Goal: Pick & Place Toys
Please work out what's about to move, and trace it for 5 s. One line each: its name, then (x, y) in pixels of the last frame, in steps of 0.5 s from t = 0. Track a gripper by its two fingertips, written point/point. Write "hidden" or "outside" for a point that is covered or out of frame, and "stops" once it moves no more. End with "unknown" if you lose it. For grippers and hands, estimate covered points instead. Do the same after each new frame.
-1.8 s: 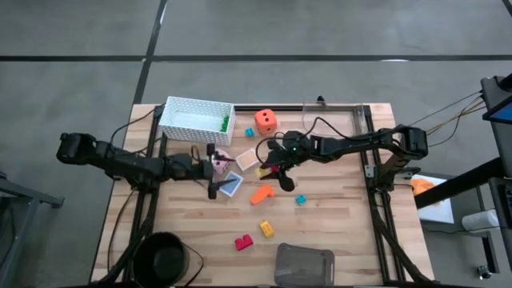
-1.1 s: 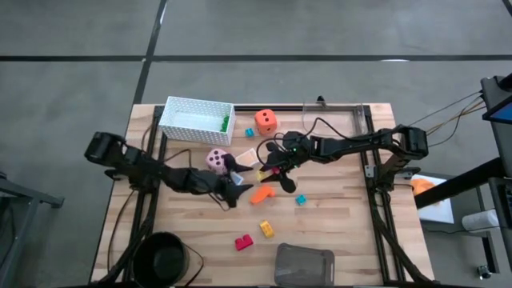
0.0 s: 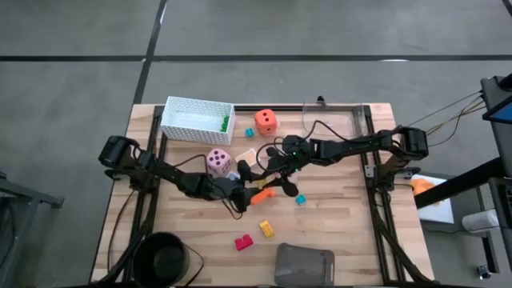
small yellow block: (261, 182) (259, 185) (258, 185) (257, 180) (256, 175) (251, 165) (231, 134) (219, 117) hidden (210, 121) (210, 121)
robot's left gripper: (265, 176)/(264, 187) (265, 179)/(264, 185) (263, 179)/(262, 186) (260, 177)/(260, 183) (259, 172)/(259, 179) (254, 164)/(255, 173) (226, 120)/(231, 125) (216, 115)/(223, 120) (215, 115)/(226, 121) (234, 132)/(238, 145) (234, 149)/(237, 164)
robot's right gripper: (263, 187)/(260, 180) (262, 185)/(261, 183) (263, 186)/(261, 182) (270, 190)/(266, 182) (279, 188)/(275, 179) (290, 190)/(285, 182) (290, 191)/(285, 182) (290, 191)/(286, 183) (290, 191)/(286, 183) (286, 185)/(283, 177) (279, 186)/(277, 177)

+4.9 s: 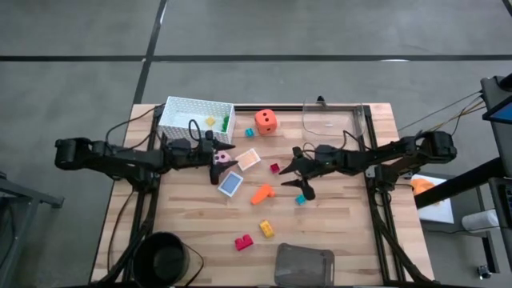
orange toy drill: (262, 194) (262, 194) (260, 194) (259, 194) (259, 196) (258, 197) (257, 197) (254, 198) (238, 202) (234, 182) (231, 170)
robot's left gripper: (236, 147)/(238, 162) (232, 151)/(235, 166) (232, 151)/(234, 166) (232, 151)/(234, 166) (232, 151)/(234, 165) (232, 151)/(234, 165) (231, 152)/(234, 166) (232, 153)/(234, 168) (221, 153)/(222, 168) stops
robot's right gripper: (281, 184)/(279, 175) (270, 197)/(267, 189) (264, 199)/(260, 191) (263, 199)/(258, 191) (268, 204)/(260, 187) (267, 202)/(260, 187) (266, 199)/(262, 187) (267, 198)/(264, 191) (240, 208)/(237, 200) (234, 184)/(232, 176) (229, 170)/(229, 162)

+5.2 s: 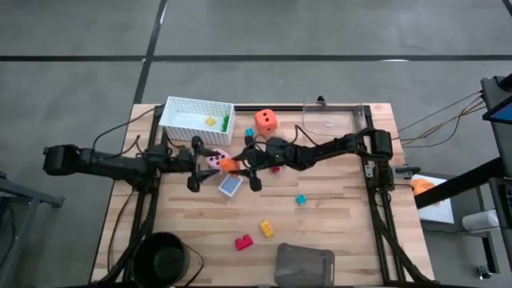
orange toy drill: (230, 166) (230, 166) (230, 166) (230, 167) (230, 166) (233, 157) (227, 127) (218, 118) (210, 119) (201, 120) (199, 120)
robot's left gripper: (222, 155)/(221, 171) (231, 154)/(230, 170) (232, 160)/(232, 166) (233, 163)/(232, 169) (233, 165)/(232, 172) (234, 154)/(235, 160) (235, 119)/(237, 124) (217, 107)/(221, 110) (215, 106)/(225, 114) (238, 148)/(238, 163) (240, 164)/(239, 180)
robot's right gripper: (229, 170)/(228, 162) (229, 170)/(228, 162) (229, 170)/(228, 162) (230, 173)/(228, 162) (240, 180)/(237, 160) (271, 188)/(266, 167) (278, 190)/(274, 169) (279, 190)/(274, 169) (278, 189)/(274, 169) (274, 187)/(272, 167) (272, 183)/(271, 165)

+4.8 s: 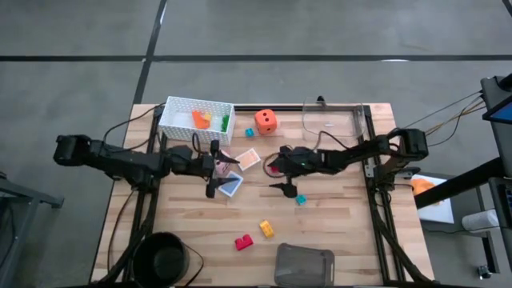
small red block: (274, 168) (274, 168) hidden (274, 168) (273, 170) (251, 175) (249, 174) (249, 177) (251, 179) (252, 181) (253, 184)
robot's left gripper: (240, 163)/(239, 179) (239, 163)/(239, 179) (239, 161)/(239, 177) (239, 162)/(239, 177) (239, 161)/(239, 177) (237, 161)/(238, 176) (239, 169)/(239, 184) (245, 171)/(246, 184) (250, 171)/(249, 181) (251, 178)/(250, 185) (254, 180)/(253, 186)
robot's right gripper: (269, 185)/(268, 167) (277, 179)/(275, 161) (274, 179)/(273, 161) (276, 175)/(275, 167) (273, 175)/(272, 169) (251, 179)/(249, 173) (249, 179)/(247, 173) (250, 182)/(248, 176) (251, 184)/(249, 178) (253, 186)/(250, 180) (253, 188)/(251, 183)

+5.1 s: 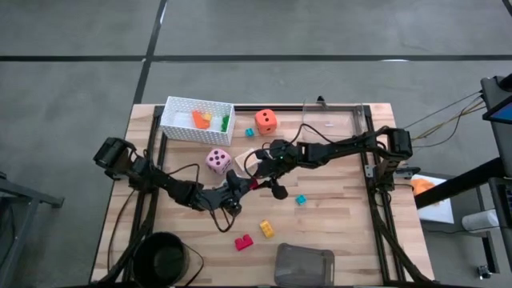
small red block: (254, 184) (254, 184) (252, 182) (251, 182) (245, 166) (228, 129) (219, 118) hidden (218, 127) stops
robot's left gripper: (254, 180)/(253, 186) (254, 182)/(253, 185) (252, 179)/(251, 182) (250, 178)/(250, 182) (246, 163)/(247, 169) (225, 124)/(227, 128) (213, 114)/(221, 120) (215, 114)/(227, 124) (236, 139)/(239, 156) (238, 150)/(240, 168) (238, 150)/(240, 168)
robot's right gripper: (253, 189)/(251, 183) (254, 190)/(251, 185) (257, 192)/(252, 179) (262, 190)/(256, 174) (284, 189)/(279, 173) (287, 189)/(282, 173) (286, 189)/(281, 173) (286, 190)/(281, 174) (282, 188)/(282, 173) (294, 200)/(297, 187) (298, 203)/(303, 190)

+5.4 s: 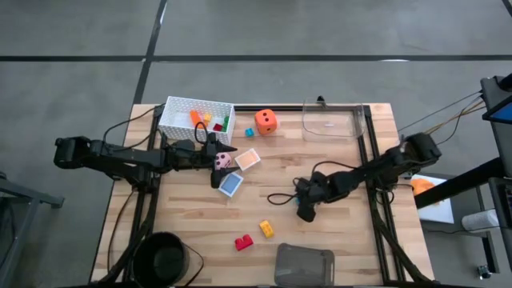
small teal block: (301, 199) hidden hidden hidden (273, 166) (270, 162) (268, 164) (268, 163) (267, 163) (264, 163) (262, 164)
robot's left gripper: (238, 150)/(240, 168) (237, 150)/(240, 168) (237, 150)/(240, 168) (237, 151)/(240, 168) (239, 151)/(242, 165) (259, 163)/(261, 177) (264, 160)/(269, 173) (262, 157)/(268, 169) (264, 158)/(269, 168) (265, 160)/(268, 167) (265, 165)/(267, 170)
robot's right gripper: (299, 205)/(305, 192) (299, 204)/(302, 196) (299, 202)/(301, 196) (275, 198)/(276, 191) (272, 168)/(274, 163) (270, 164)/(271, 158) (268, 165)/(270, 159) (267, 166)/(269, 160) (266, 166)/(268, 160) (264, 167)/(266, 161) (261, 168)/(263, 162)

